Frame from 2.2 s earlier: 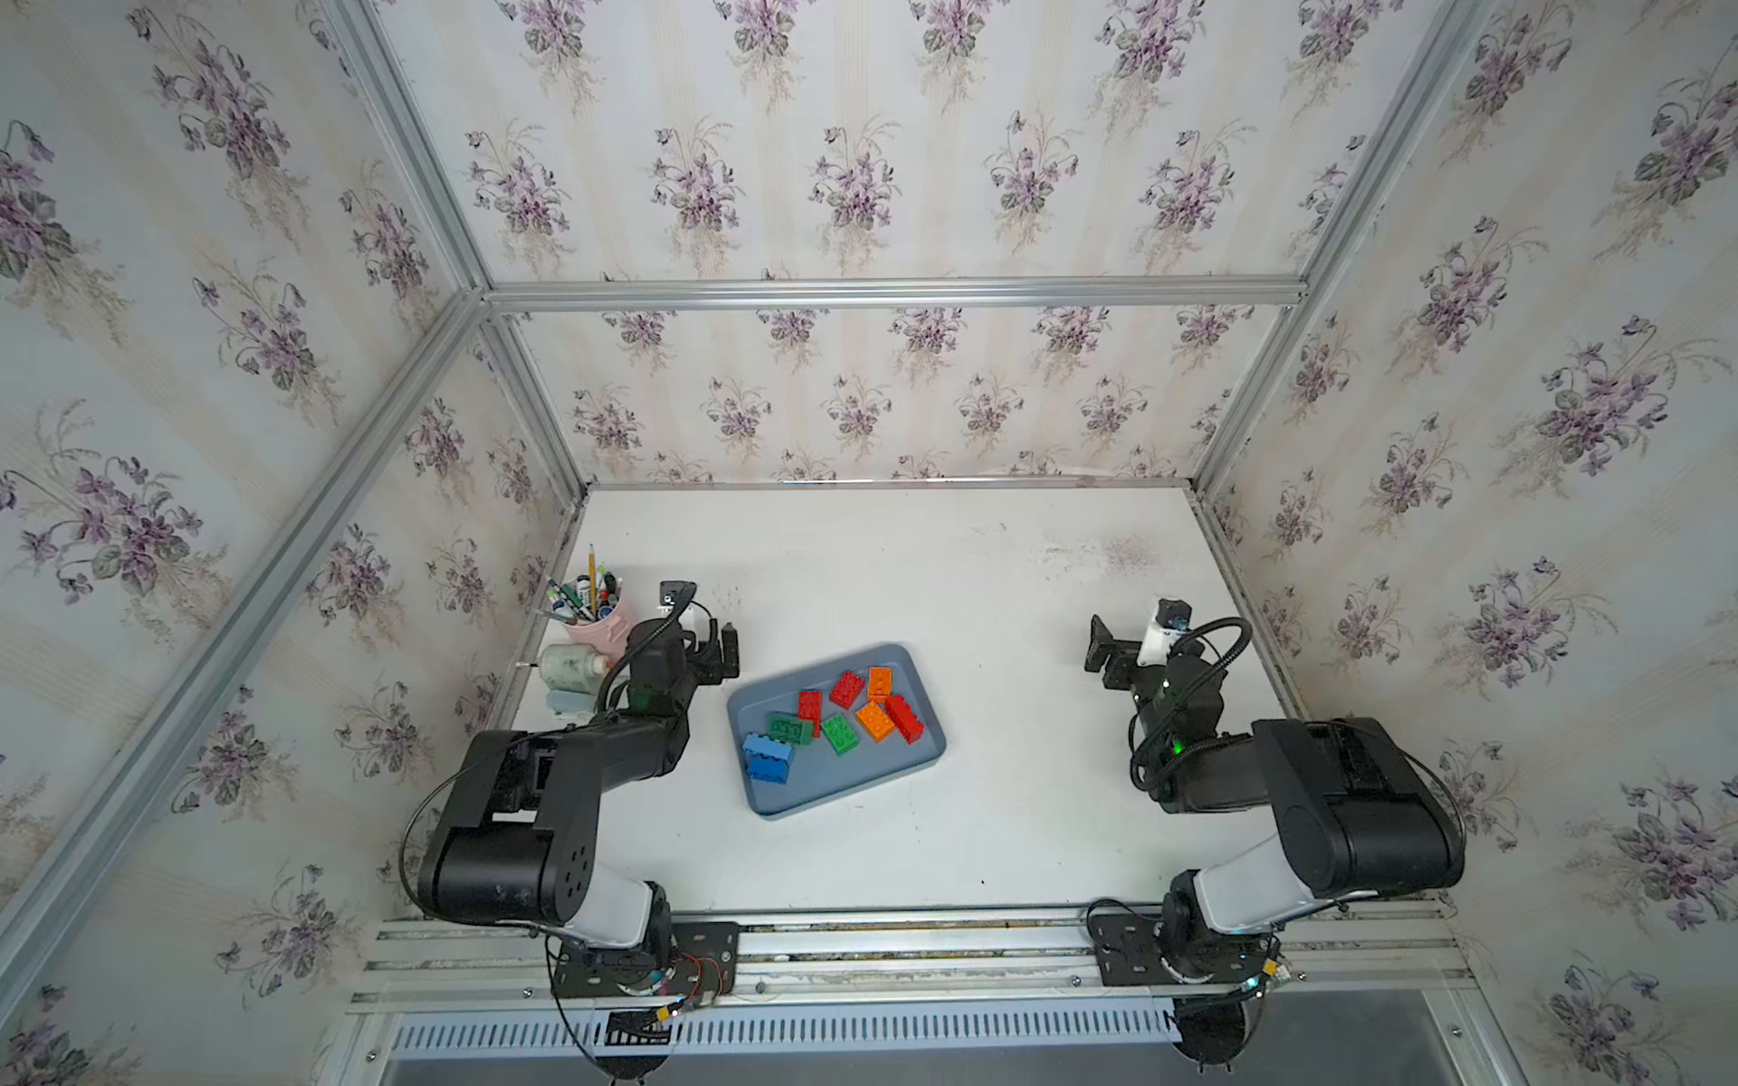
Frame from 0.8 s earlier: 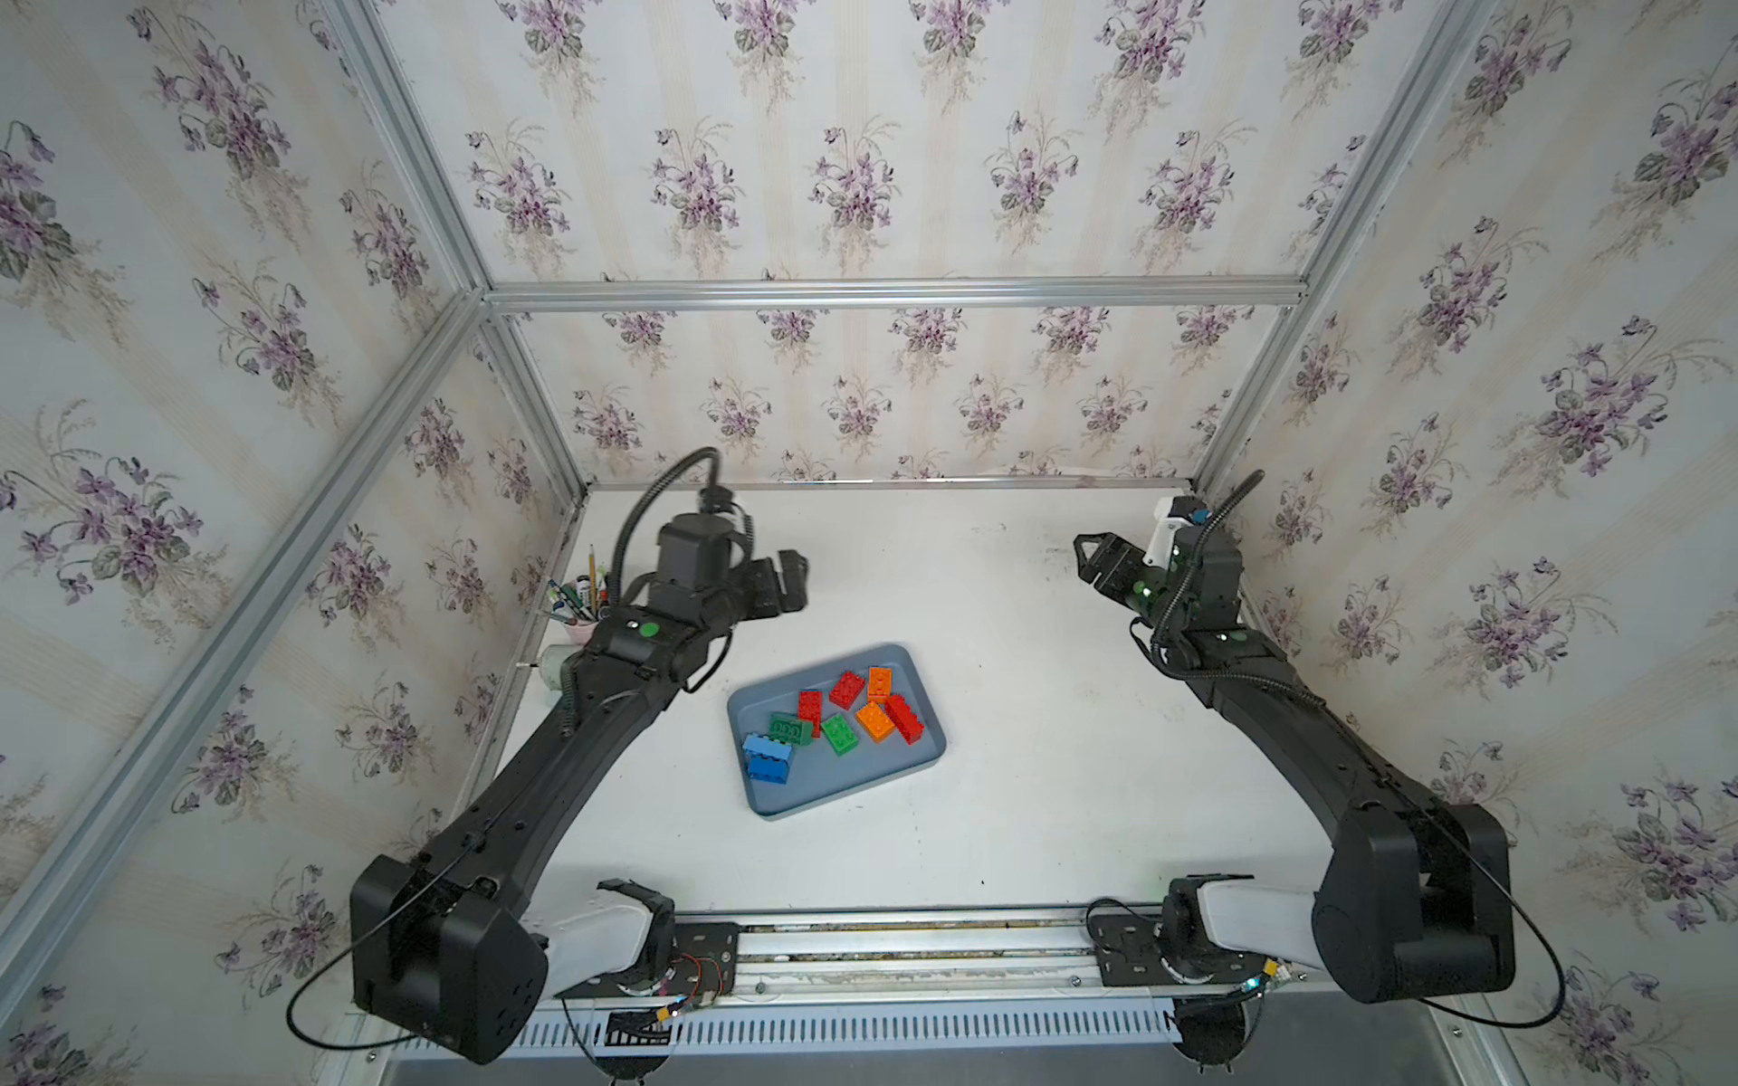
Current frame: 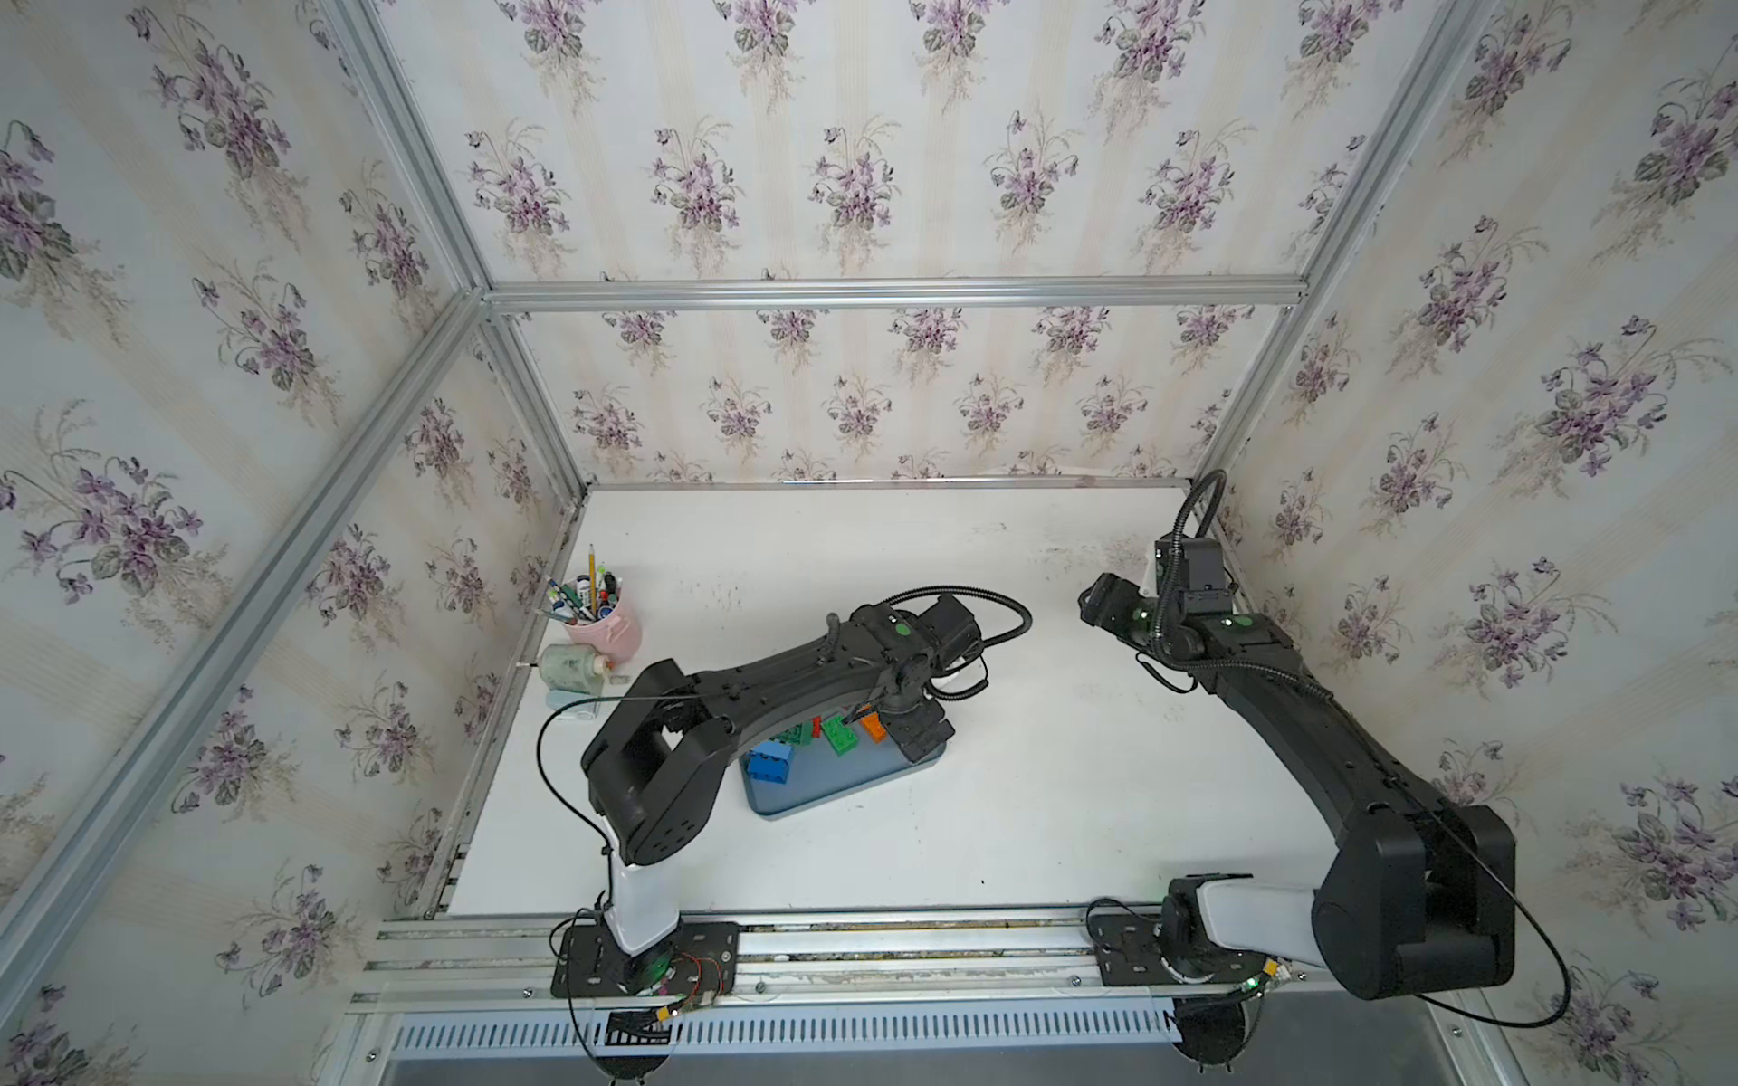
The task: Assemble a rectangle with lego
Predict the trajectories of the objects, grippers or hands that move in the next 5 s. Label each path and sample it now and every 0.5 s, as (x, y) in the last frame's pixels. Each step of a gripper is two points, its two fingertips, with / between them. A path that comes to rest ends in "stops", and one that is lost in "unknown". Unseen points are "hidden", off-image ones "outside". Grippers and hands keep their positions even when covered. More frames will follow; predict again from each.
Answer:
long red lego brick: hidden hidden hidden hidden hidden hidden hidden (899, 679) (899, 677) (901, 673) (929, 661)
robot's left gripper: (880, 689)/(922, 745) (879, 699)/(914, 747) (889, 696)/(922, 741) (889, 703)/(916, 739) (880, 686)/(909, 722) (860, 633)/(899, 667) (868, 643)/(902, 685) (880, 645)/(911, 688) (879, 644)/(911, 686) (881, 643)/(912, 685) (867, 627)/(918, 688)
robot's right gripper: (1083, 598)/(1128, 622) (1079, 602)/(1123, 627) (1075, 602)/(1117, 627) (1074, 601)/(1116, 627) (1074, 596)/(1116, 621) (1001, 583)/(1024, 605) (922, 617)/(951, 615) (896, 658)/(929, 642) (892, 669)/(922, 651) (886, 667)/(906, 656) (892, 655)/(906, 649)

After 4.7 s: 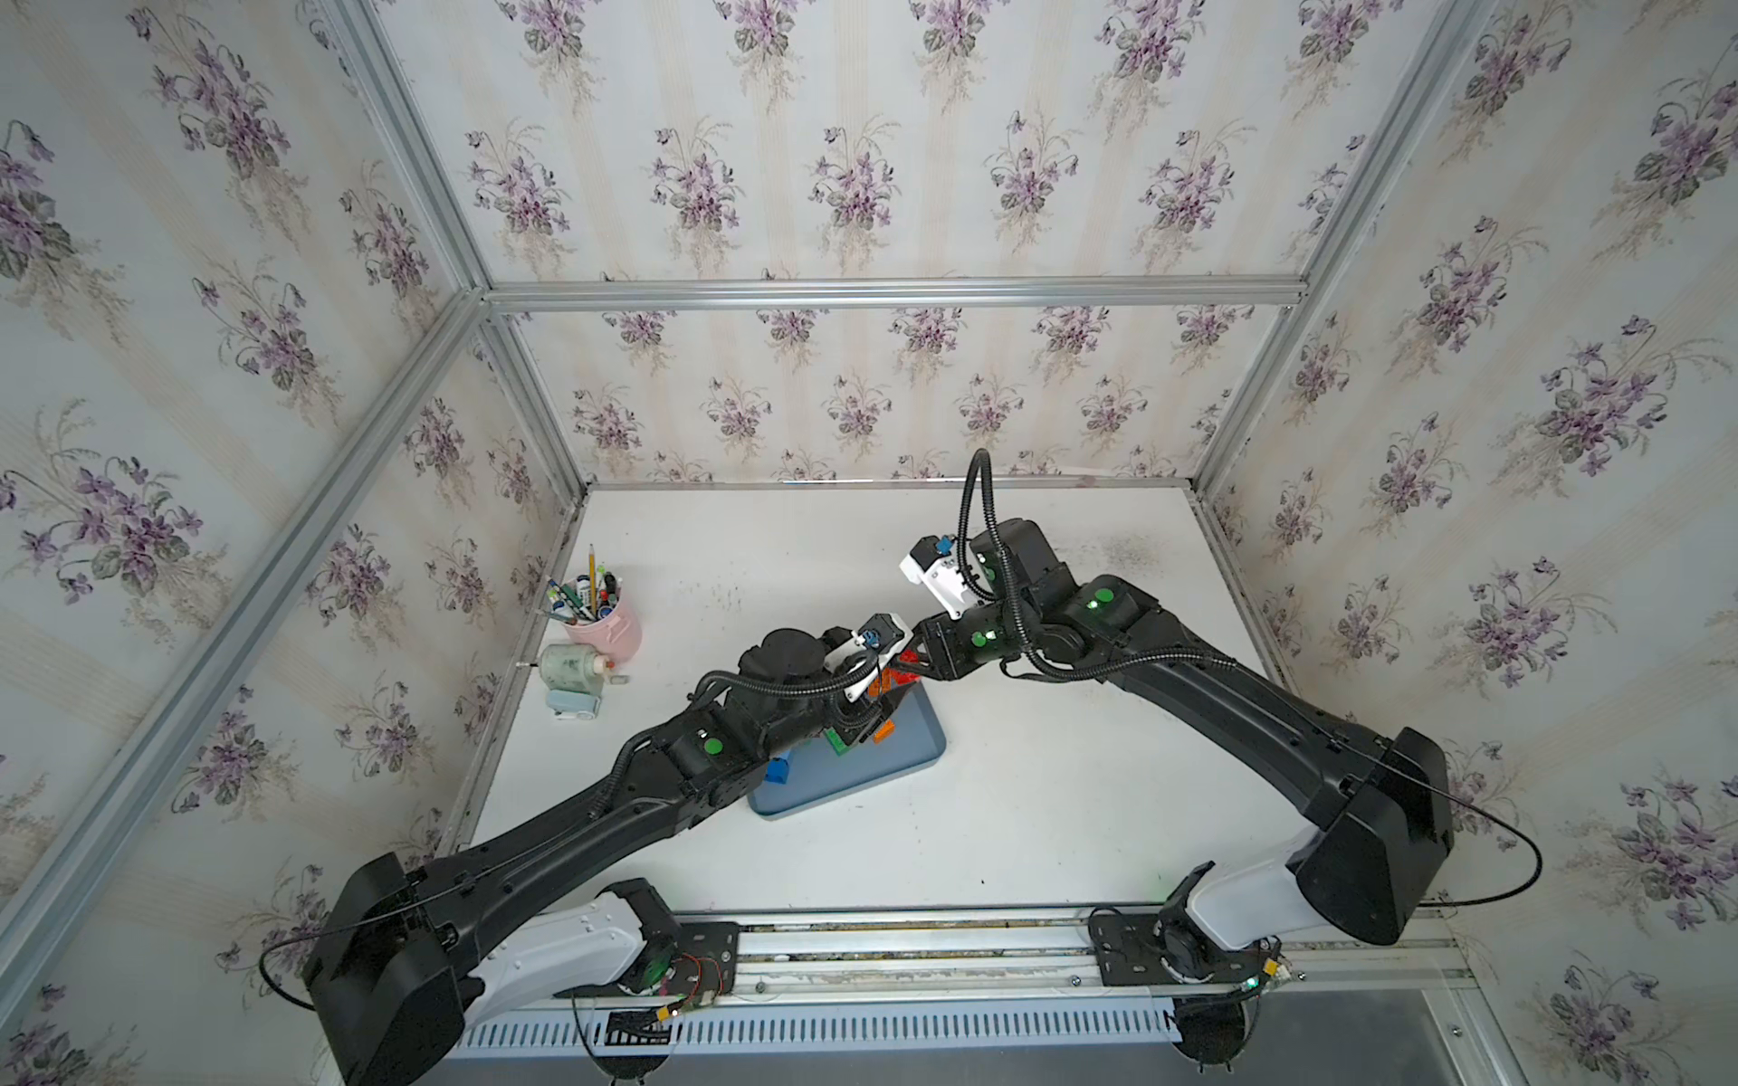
long red lego brick: (902, 671) (947, 654) (992, 637) (1035, 622) stops
orange lego brick: (880, 684) hidden hidden hidden (880, 684) hidden hidden hidden hidden (927, 607) (951, 578)
robot's left gripper: (879, 641)/(912, 682) (843, 612)/(901, 670) (811, 597)/(878, 640) (839, 630)/(903, 662) (861, 647)/(906, 659) (861, 669)/(899, 679) (867, 677)/(902, 686) (878, 680)/(898, 684) (864, 662)/(884, 668) (921, 597)/(933, 605) (944, 585)/(945, 588)
robot's right gripper: (891, 662)/(903, 656) (914, 625)/(930, 621) (1019, 601)/(1037, 606) (1022, 621)/(1052, 626) (1031, 593)/(1074, 604) (1036, 592)/(1080, 603) (1034, 592)/(1078, 603) (1034, 595)/(1077, 606) (1015, 549)/(1055, 563) (996, 555)/(1019, 563) (995, 563)/(1002, 552)

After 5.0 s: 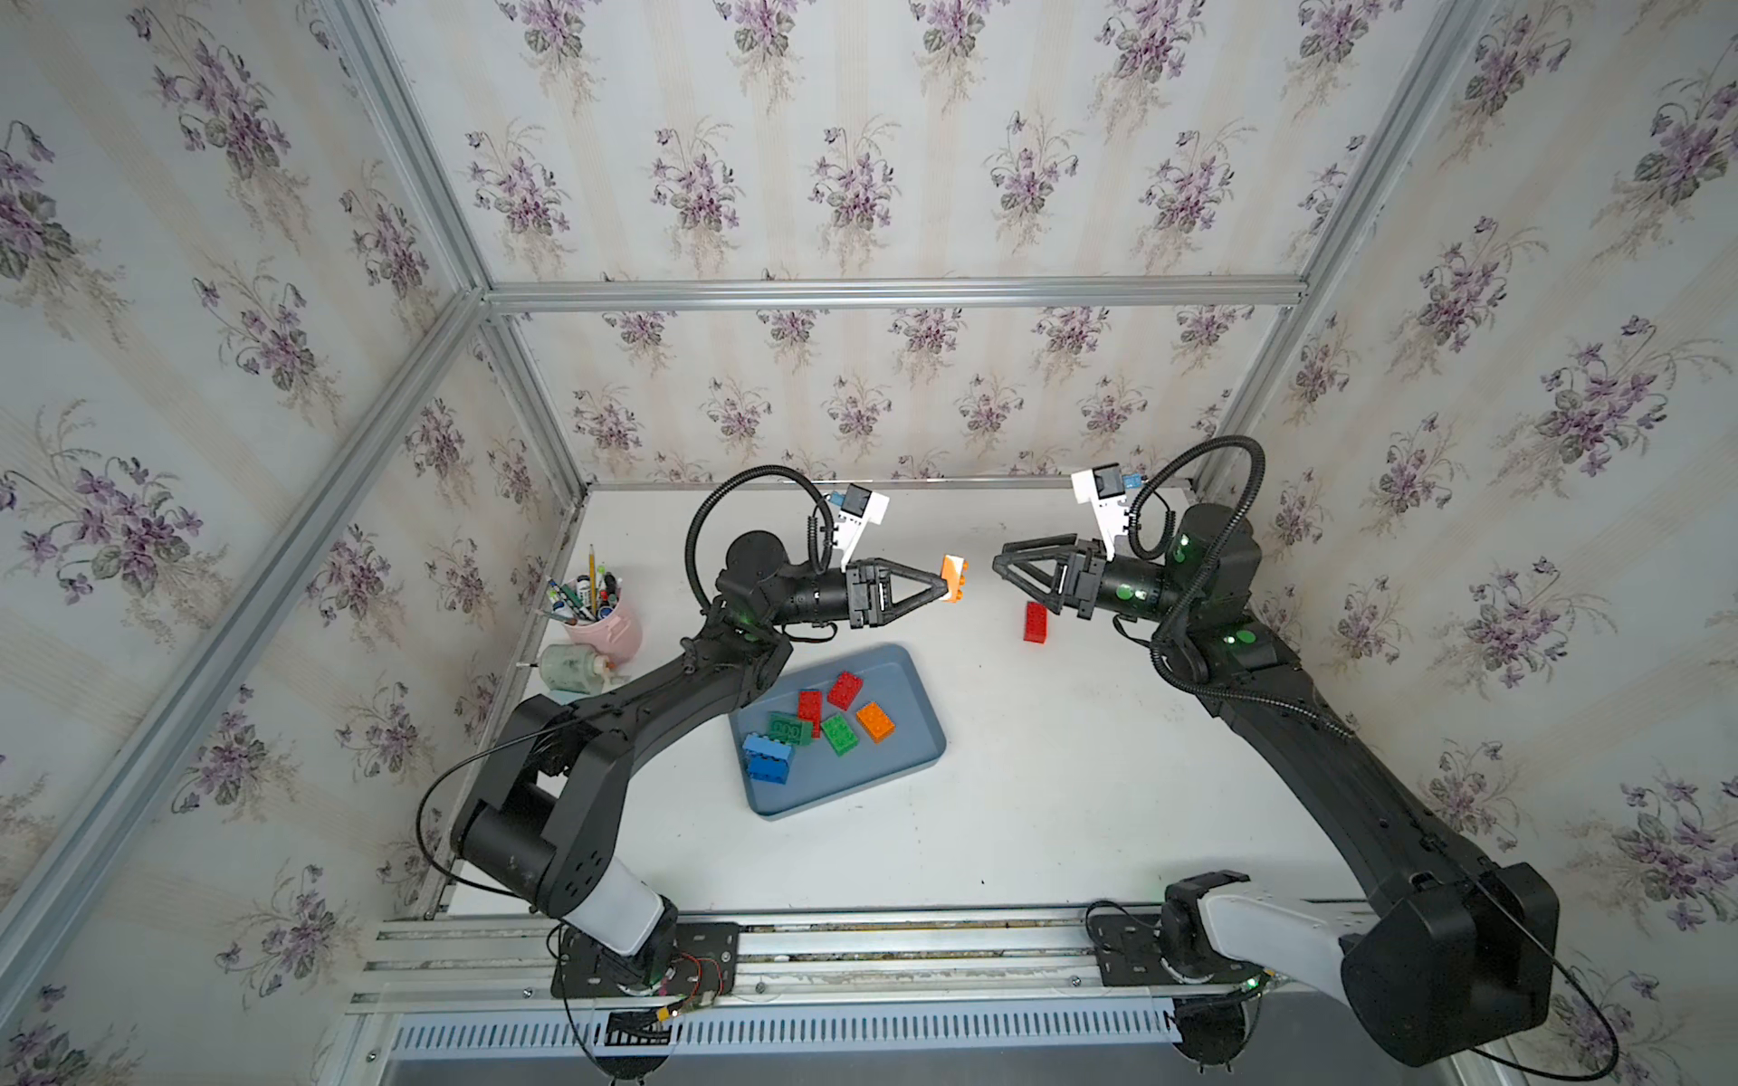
orange lego brick: (951, 578) (951, 580) (951, 581) (970, 579) (990, 639) (996, 656) (997, 657) hidden hidden hidden (997, 657)
robot's left gripper: (944, 585)/(945, 588) (946, 588)/(946, 591) (948, 589)/(948, 593) (845, 559)/(896, 589) (800, 605)/(863, 638) (815, 616)/(875, 651) (777, 628)/(845, 643) (701, 651)/(769, 639) (706, 657)/(773, 647) (706, 660)/(774, 650) (728, 657)/(794, 656)
robot's right gripper: (995, 563)/(1002, 552) (952, 570)/(955, 558) (949, 568)/(951, 564) (961, 547)/(975, 549) (980, 640)/(998, 640) (983, 650)/(1004, 648) (949, 623)/(985, 616) (861, 687)/(891, 671) (858, 721)/(884, 706) (864, 726)/(882, 715) (896, 665)/(915, 658)

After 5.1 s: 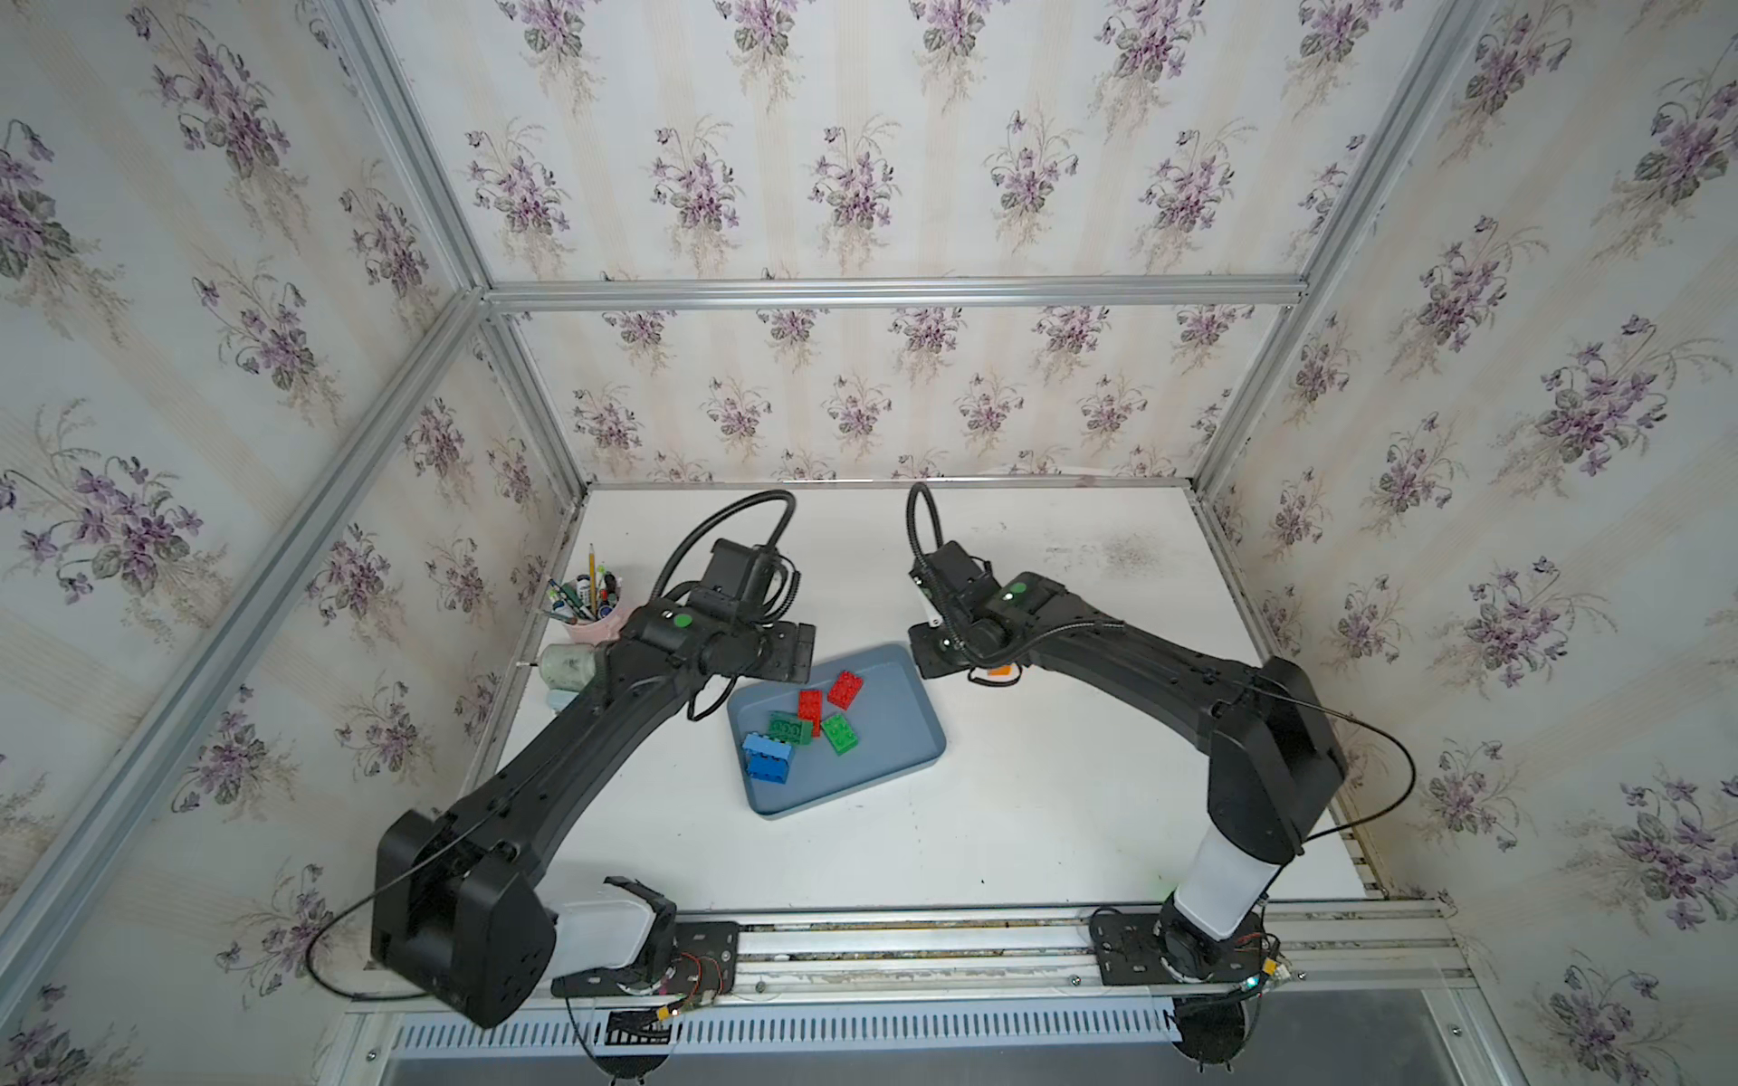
blue-gray tray: (836, 730) (836, 730) (836, 730) (845, 722) (837, 715) (813, 712) (789, 709) stops
robot's left gripper: (746, 646)/(810, 654) (808, 649)/(835, 672) (814, 651)/(835, 672) (822, 668)/(828, 674) (786, 672)/(788, 673) (727, 690)/(729, 690) (713, 694)/(734, 695) (695, 630)/(765, 632) (730, 602)/(798, 610) stops
robot's right gripper: (918, 659)/(937, 654) (988, 686)/(1009, 685) (990, 691)/(1011, 690) (991, 694)/(1012, 693) (991, 693)/(1012, 692) (1000, 710)/(1020, 709) (1001, 711)/(1020, 710) (991, 698)/(1011, 697) stops

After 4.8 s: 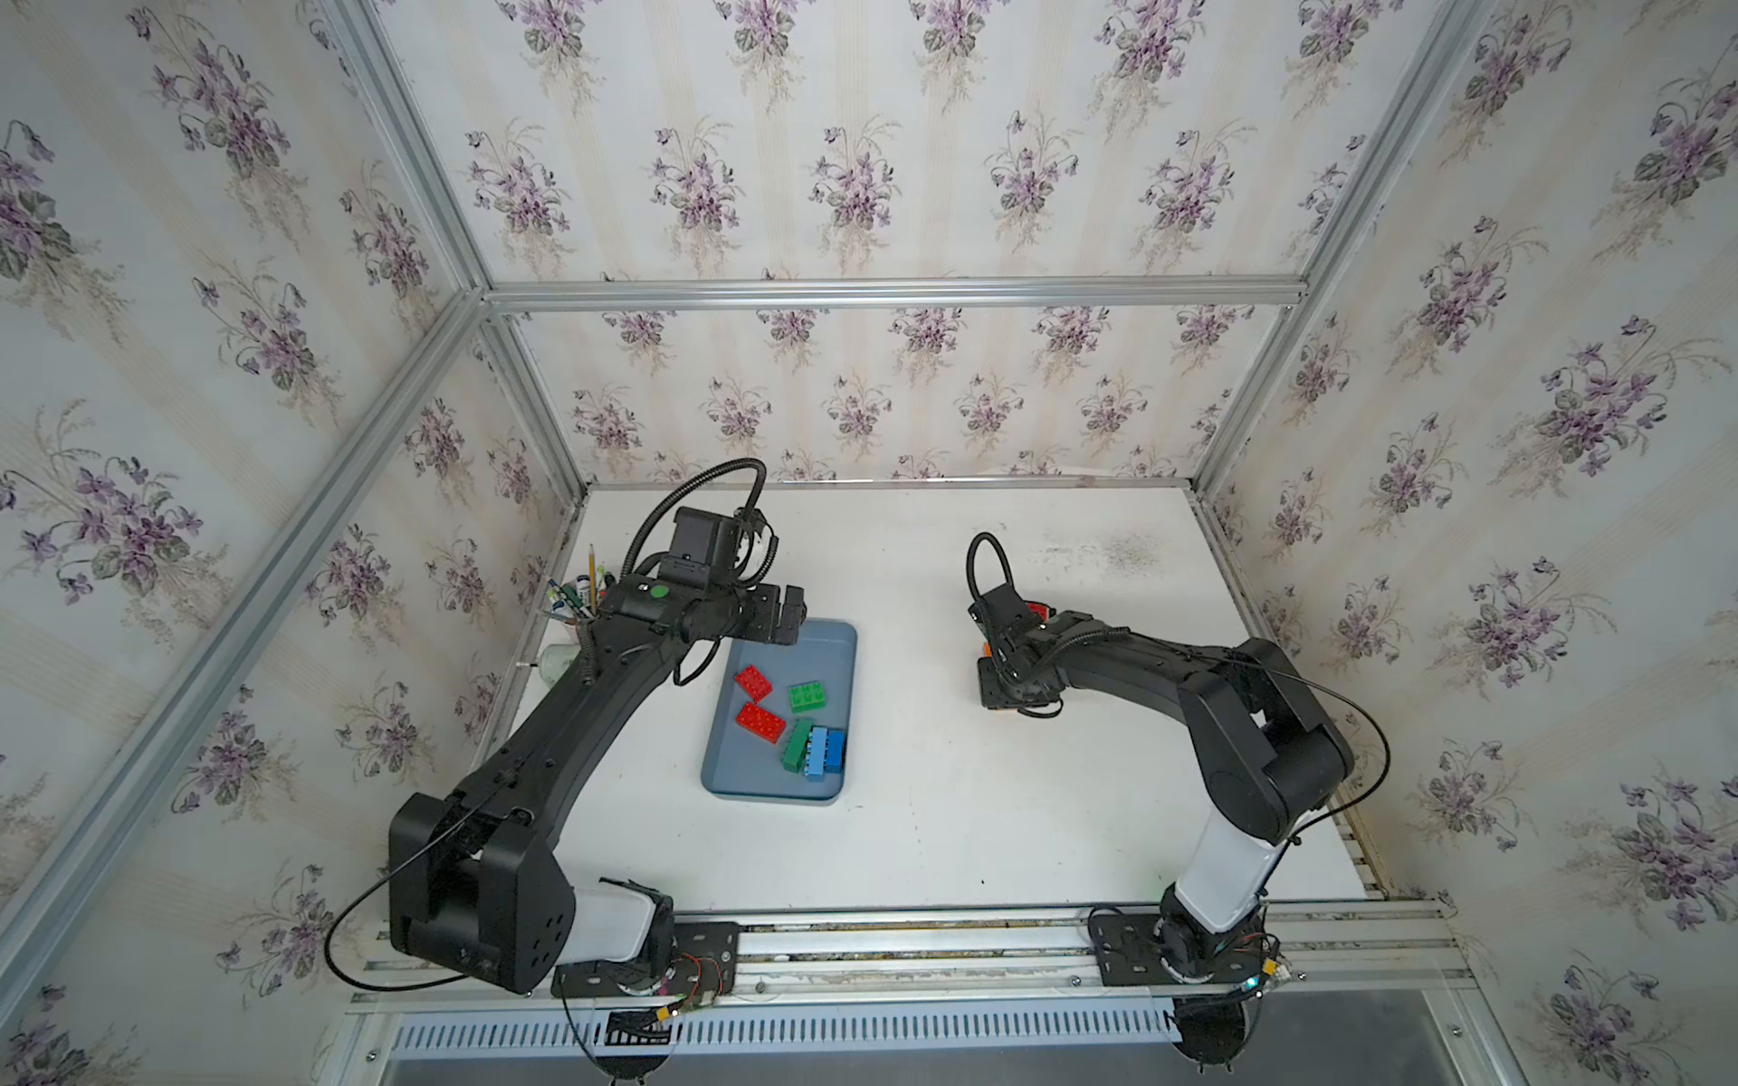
robot's left gripper: (738, 603)/(804, 613) (741, 605)/(806, 615) (743, 606)/(808, 616) (743, 606)/(809, 616) (744, 605)/(809, 615) (744, 605)/(809, 615) (832, 593)/(891, 636) (954, 580)/(1007, 612) (1006, 617)/(1061, 638) (1018, 621)/(1066, 637) (1028, 619)/(1062, 629)
robot's right gripper: (993, 694)/(1018, 693) (990, 690)/(1015, 689) (990, 687)/(1012, 686) (990, 684)/(1012, 683) (989, 686)/(1013, 684) (984, 685)/(1019, 682) (1027, 598)/(1070, 598) (1118, 613)/(1154, 635) (1135, 672)/(1164, 701) stops

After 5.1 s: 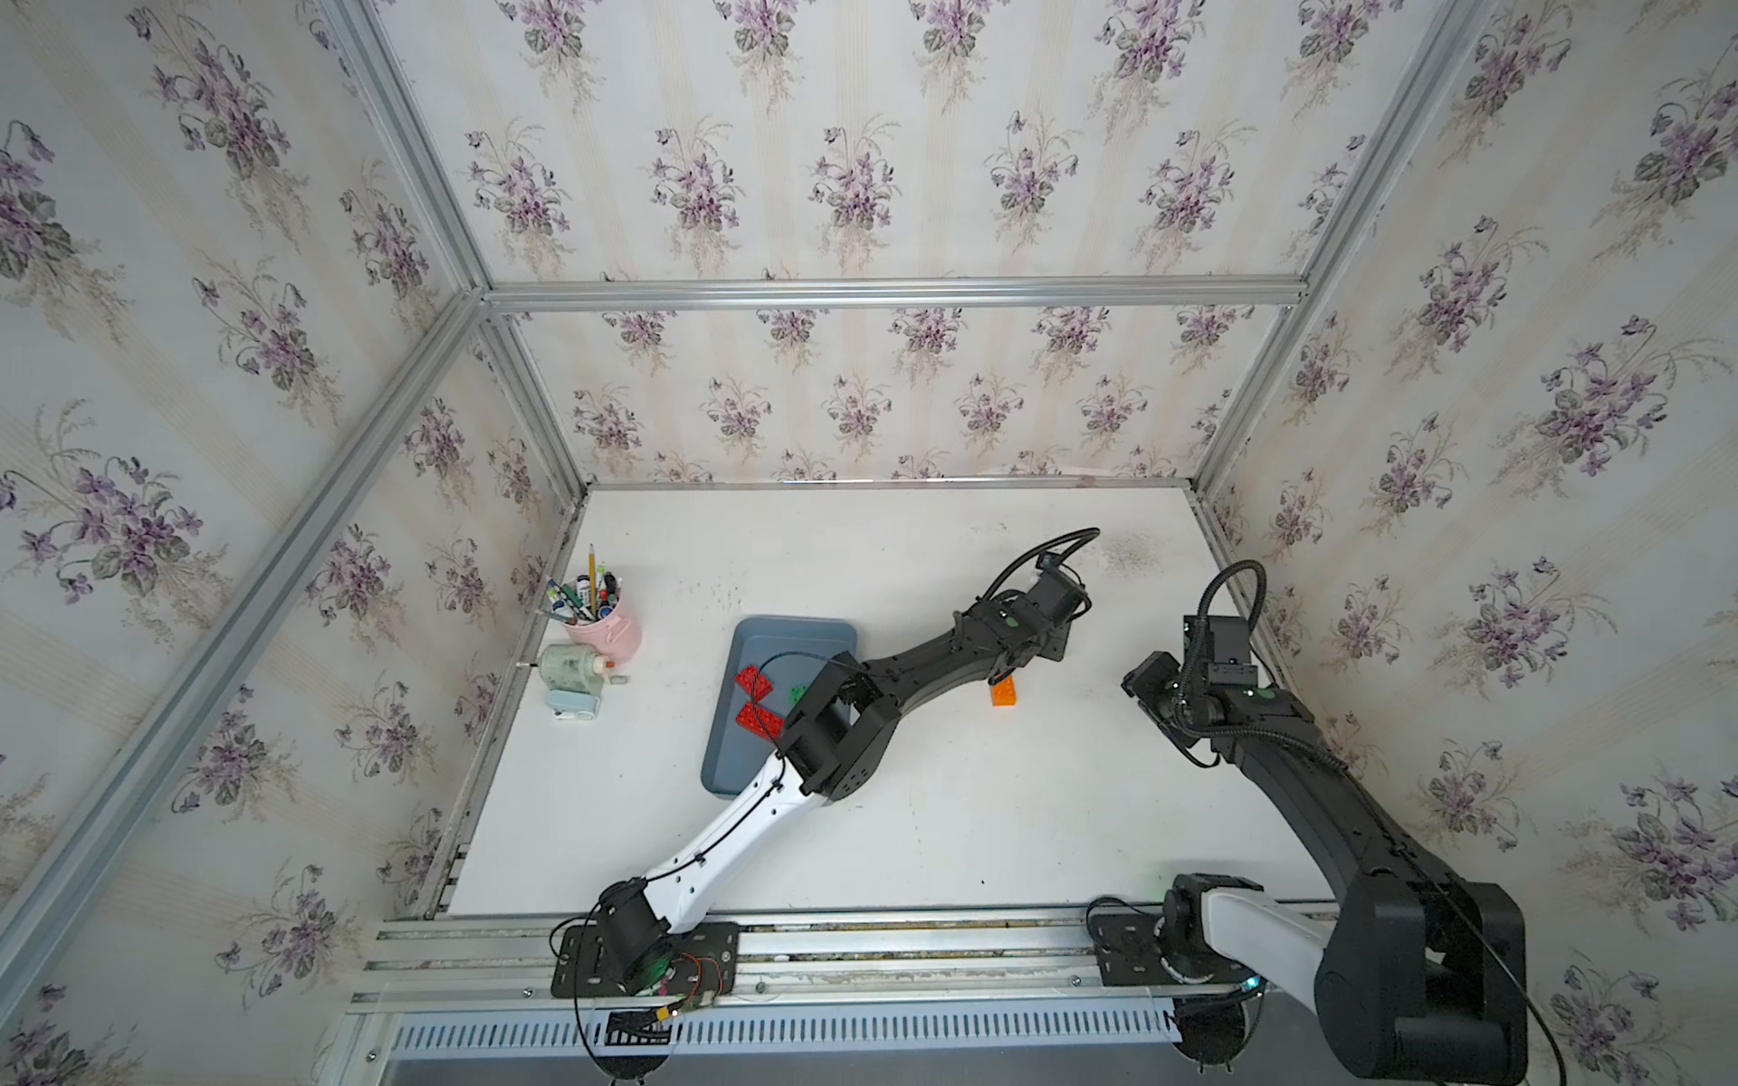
robot's left gripper: (1031, 620)/(1058, 627) (1046, 594)/(1072, 605) (1030, 612)/(1070, 639) (1026, 617)/(1054, 635) (1031, 621)/(1048, 632) (1002, 623)/(1019, 637) (916, 726)/(930, 745) (905, 715)/(933, 745) (846, 607)/(909, 647) (713, 651)/(788, 670) (713, 663)/(786, 683)
robot's right gripper: (1129, 678)/(1156, 707) (1151, 655)/(1178, 685) (1157, 652)/(1184, 683) (1151, 656)/(1178, 687) (1151, 659)/(1177, 689) (1154, 648)/(1181, 678) (1132, 650)/(1157, 677) (1119, 646)/(1150, 676) (996, 640)/(1035, 647) (909, 716)/(954, 697) (903, 742)/(945, 714)

